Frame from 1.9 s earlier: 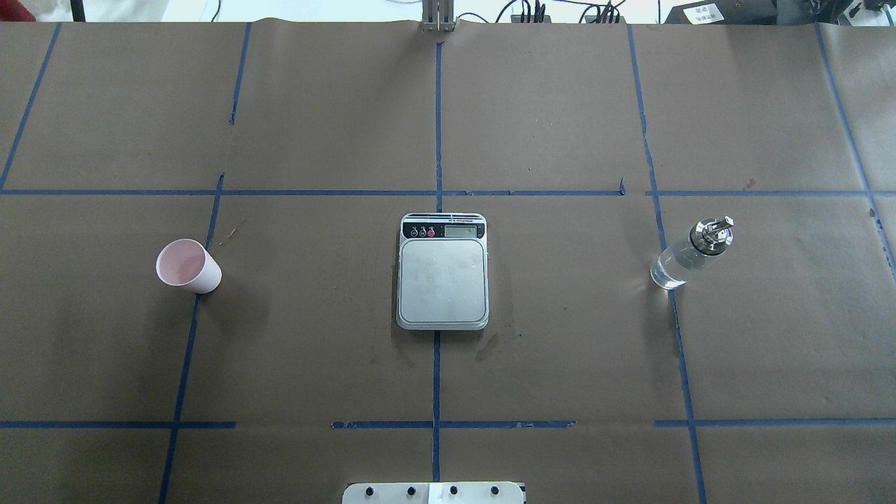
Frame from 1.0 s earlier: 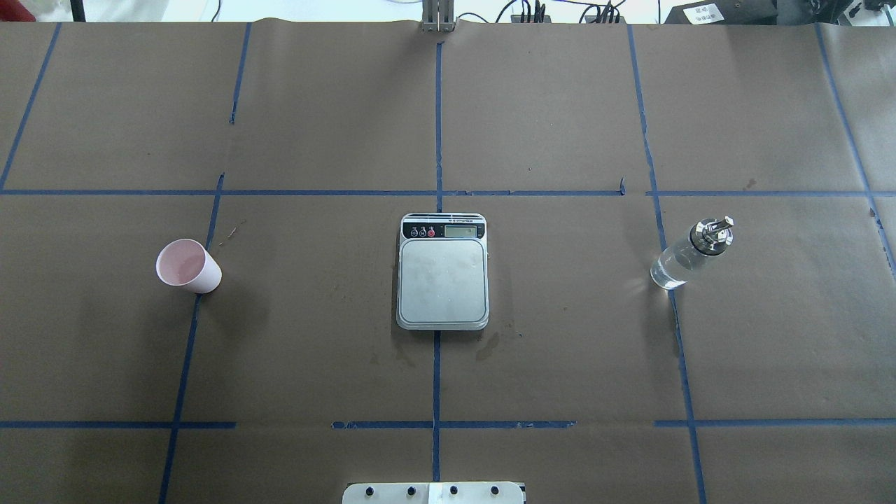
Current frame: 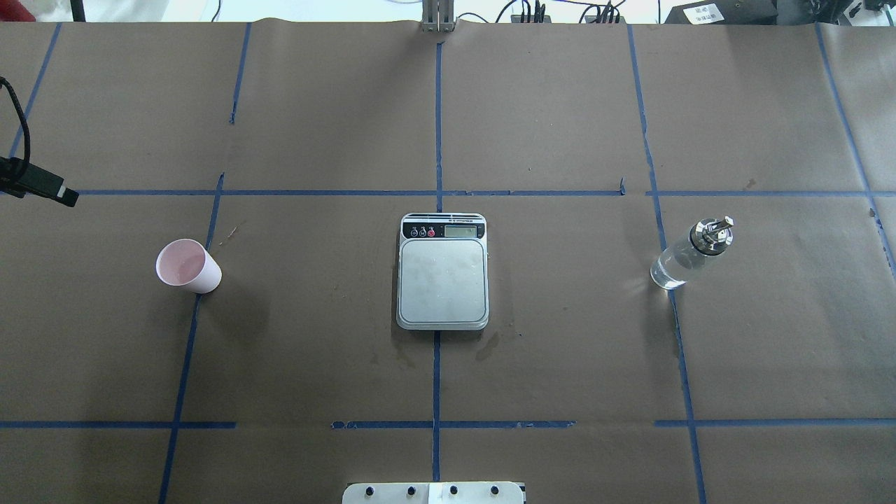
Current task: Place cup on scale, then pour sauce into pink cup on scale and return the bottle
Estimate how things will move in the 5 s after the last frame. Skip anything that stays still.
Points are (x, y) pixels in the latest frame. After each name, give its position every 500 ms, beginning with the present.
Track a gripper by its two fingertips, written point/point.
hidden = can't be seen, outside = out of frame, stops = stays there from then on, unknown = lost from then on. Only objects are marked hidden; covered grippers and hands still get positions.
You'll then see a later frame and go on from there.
pink cup: (189, 266) (189, 266) (189, 266) (189, 266) (191, 260) (194, 251) (289, 234) (392, 223) (423, 243) (442, 256) (445, 259)
robot's left gripper: (25, 192)/(72, 201) (82, 214)/(131, 215) (114, 237)/(164, 237) (129, 253)/(178, 254) (145, 260)/(184, 262) (170, 259)/(172, 259) (248, 199)/(249, 199) (370, 229)/(371, 229) (407, 251)/(409, 251) (419, 261)/(421, 261) (412, 262)/(435, 259)
robot's right gripper: outside outside outside outside outside outside (893, 145)/outside (859, 145)/outside (848, 149)/(892, 145) (843, 154)/(886, 150) (837, 162)/(880, 158)

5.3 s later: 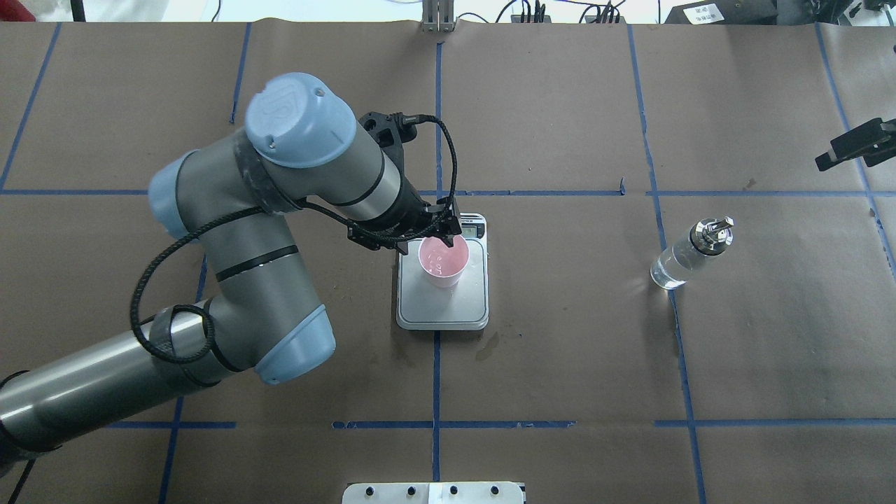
robot's left gripper: (405, 246)/(444, 239) (373, 212)/(419, 201) (354, 210)/(399, 199) (342, 201)/(387, 190) (338, 195)/(384, 183) (337, 195)/(385, 182) (327, 189)/(375, 176) (317, 179)/(364, 166) (313, 173)/(361, 160) stops
robot's right gripper: (816, 165)/(860, 162) (753, 162)/(802, 165) (701, 205)/(757, 209) (671, 246)/(733, 251) (711, 277)/(770, 278) (693, 284)/(751, 282) (670, 292)/(727, 291) (666, 282)/(721, 282) (665, 285)/(721, 284) (670, 279)/(726, 279) (670, 268)/(726, 269)

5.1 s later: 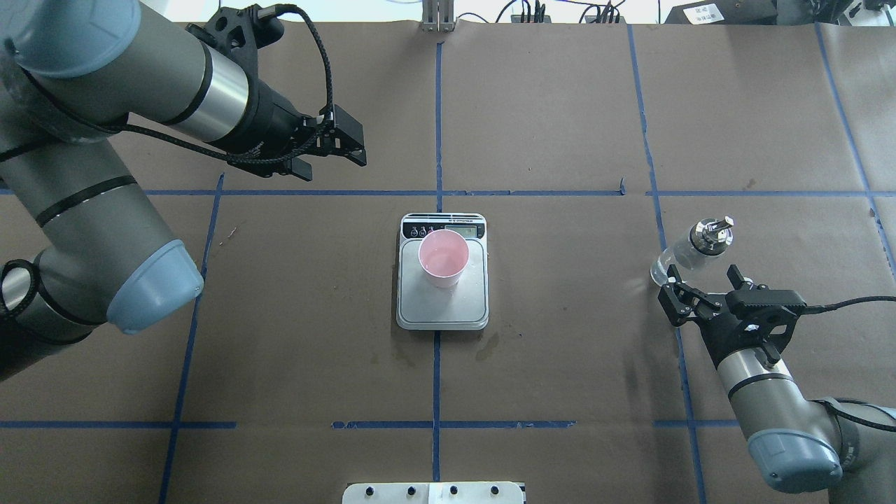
clear glass bottle with metal spout: (690, 255) (690, 255) (690, 255) (688, 253) (690, 239) (680, 215) (630, 203) (596, 201) (573, 201) (555, 202) (548, 202)
robot's left gripper: (311, 172)/(361, 159) (311, 172)/(361, 159) (311, 172)/(361, 159) (311, 172)/(361, 158) (311, 172)/(361, 159) (307, 169)/(357, 155) (283, 159)/(337, 142) (230, 142)/(287, 130) (170, 125)/(226, 118) stops
robot's right gripper: (671, 267)/(727, 267) (659, 260)/(714, 261) (653, 256)/(705, 256) (648, 254)/(698, 252) (658, 235)/(695, 233) (646, 214)/(685, 207) (606, 206)/(645, 194) (577, 204)/(613, 187) (567, 197)/(593, 172) (558, 203)/(578, 176) (548, 204)/(560, 176)

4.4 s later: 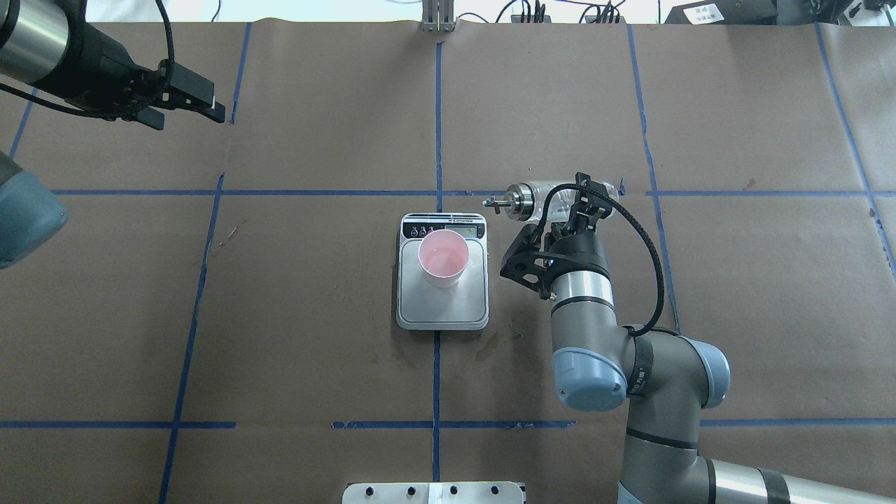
clear glass bottle with metal spout: (556, 202) (549, 202) (542, 203) (539, 201) (539, 197) (537, 195) (539, 196) (541, 204) (547, 212) (561, 219) (628, 216)
robot's right gripper: (559, 202)/(579, 174) (548, 203)/(561, 175) (546, 204)/(553, 176) (546, 196)/(548, 169) (550, 191)/(547, 165) (548, 188)/(543, 161) (548, 191)/(547, 164) (540, 206)/(555, 181) (518, 216)/(553, 198) (538, 219)/(577, 214) (615, 210)/(652, 211)

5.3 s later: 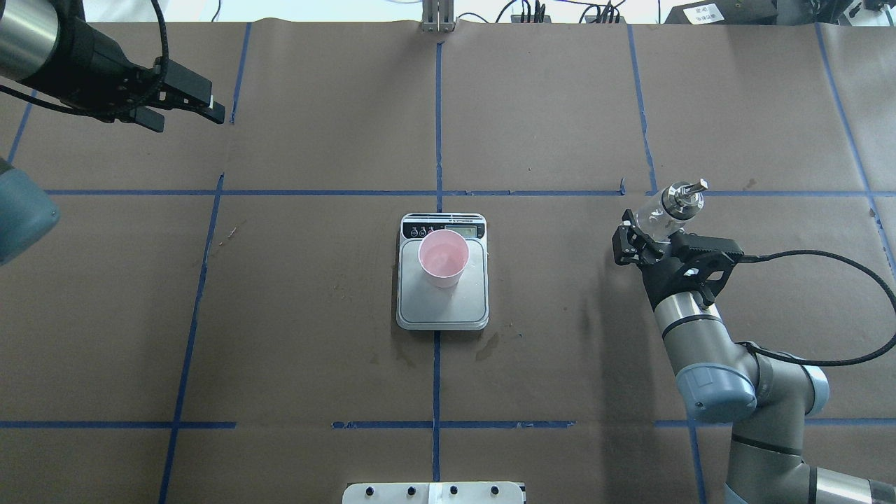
robot's left gripper: (164, 125)/(220, 117) (160, 120)/(216, 113) (159, 120)/(216, 113) (159, 120)/(216, 113) (159, 120)/(216, 113) (159, 121)/(215, 113) (159, 120)/(215, 113) (150, 129)/(206, 123) (106, 138)/(161, 141) (40, 122)/(95, 134) outside
robot's right gripper: (627, 212)/(662, 216) (633, 217)/(668, 221) (639, 218)/(674, 222) (640, 219)/(676, 223) (634, 223)/(685, 228) (639, 236)/(691, 240) (665, 266)/(718, 267) (732, 302)/(787, 297) (761, 313)/(814, 302) (811, 283)/(862, 270) (871, 249)/outside

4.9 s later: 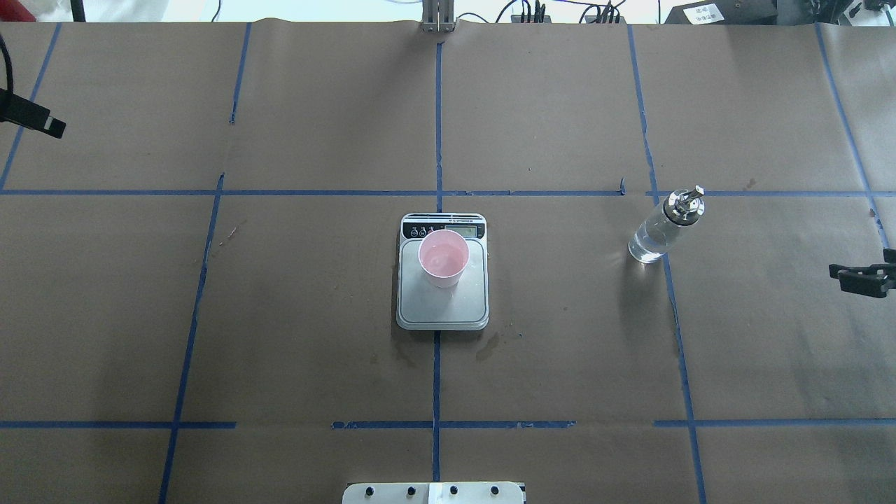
robot's left gripper: outside/(9, 136) outside outside outside outside outside outside outside outside outside outside
robot's right gripper: (856, 257)/outside outside outside outside outside outside outside stops

